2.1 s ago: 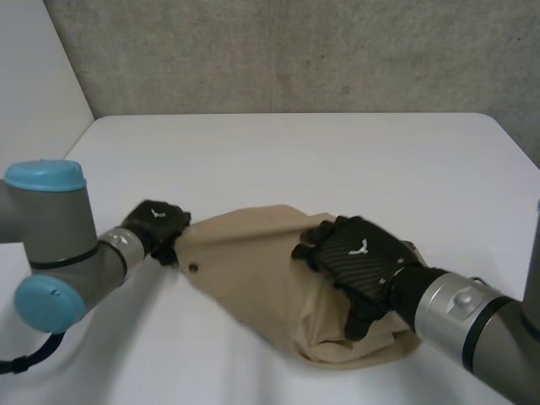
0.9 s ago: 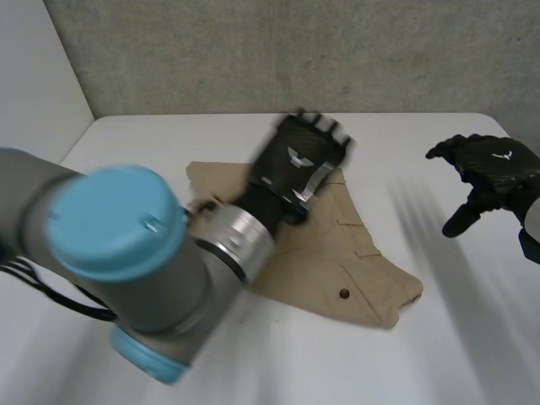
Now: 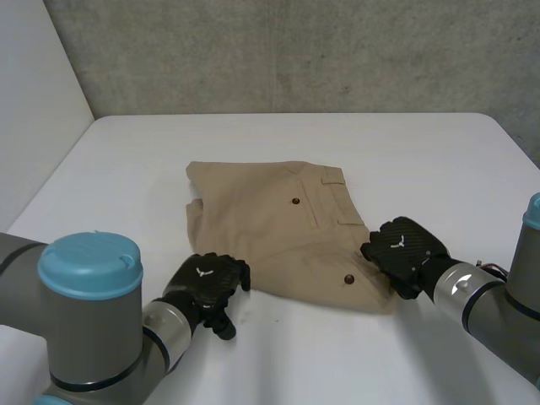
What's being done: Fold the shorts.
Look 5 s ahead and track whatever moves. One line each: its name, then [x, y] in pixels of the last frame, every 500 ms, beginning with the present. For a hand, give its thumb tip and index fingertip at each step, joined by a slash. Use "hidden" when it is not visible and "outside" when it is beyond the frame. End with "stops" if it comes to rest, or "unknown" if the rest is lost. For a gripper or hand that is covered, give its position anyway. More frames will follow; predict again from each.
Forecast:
tan shorts: [283, 234] [280, 219] [271, 220] [254, 229] [238, 238] [235, 241] [243, 240] [250, 238] [228, 97] [234, 196] [257, 208]
left black-gloved robot hand: [229, 335]/[246, 288] [236, 312]/[246, 252] [227, 271]/[233, 214] [213, 235]/[219, 193] [198, 199]/[205, 173] [200, 201]/[205, 180] [213, 227]/[215, 207] [226, 253]/[225, 233] outside [136, 93]/[138, 58] [182, 138]/[191, 74]
right black-gloved robot hand: [403, 292]/[366, 255] [363, 236]/[348, 211] [352, 222]/[343, 203] [356, 217]/[344, 194] [360, 211]/[345, 185] [358, 214]/[344, 187] [353, 222]/[342, 197] [348, 230]/[341, 207] [421, 26]/[403, 4] [385, 122]/[364, 85] [379, 172]/[357, 115]

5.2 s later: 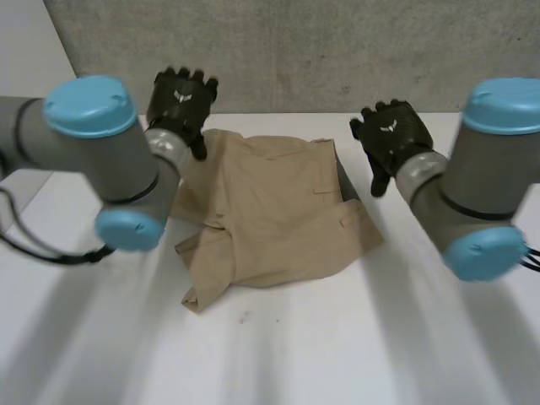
tan shorts: [267, 213] [262, 208] [258, 203] [258, 198] [268, 197] [279, 213] [287, 228] [278, 221] [270, 214] [259, 242] [260, 240]
left black-gloved robot hand: [201, 156]/[213, 81] [205, 258]/[222, 184] [200, 319]/[217, 249] [191, 275]/[199, 220] [193, 250]/[197, 220] [186, 249]/[192, 224] [177, 254]/[184, 227] [170, 252]/[176, 225] [164, 251]/[169, 223] [159, 291]/[180, 244] [169, 348]/[187, 302]
right black-gloved robot hand: [377, 192]/[354, 127] [374, 227]/[349, 178] [372, 248]/[345, 213] [364, 218]/[346, 197] [373, 216]/[362, 199] [390, 236]/[374, 217] [402, 256]/[380, 234] [391, 261]/[370, 235] [380, 265]/[359, 235] [381, 267]/[372, 249] [384, 262]/[375, 245]

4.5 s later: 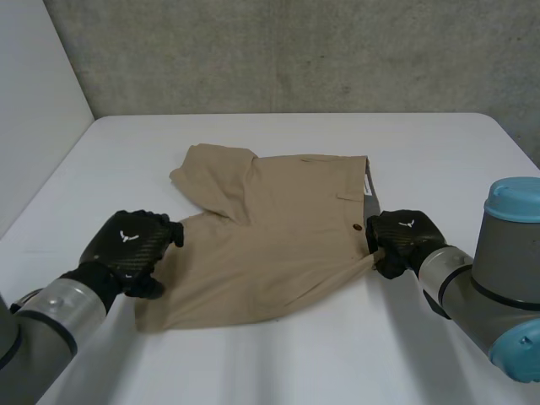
tan shorts: [259, 242] [260, 240] [266, 251] [273, 261] [279, 271] [275, 290] [273, 297] [273, 297] [272, 296] [272, 285] [274, 280]
left black-gloved robot hand: [159, 291]/[180, 244] [169, 348]/[187, 302] [161, 346]/[179, 311] [152, 344]/[170, 319] [144, 343]/[161, 328] [173, 256]/[196, 217] [201, 226]/[218, 195] [196, 236]/[208, 214] [177, 251]/[190, 227] [166, 289]/[184, 235] [169, 362]/[182, 323]
right black-gloved robot hand: [381, 267]/[372, 249] [384, 262]/[375, 245] [398, 280]/[381, 258] [412, 297]/[387, 271] [426, 315]/[393, 283] [421, 330]/[388, 298] [416, 338]/[385, 304] [414, 338]/[383, 304] [413, 337]/[382, 304] [401, 302]/[380, 273] [395, 287]/[380, 260]

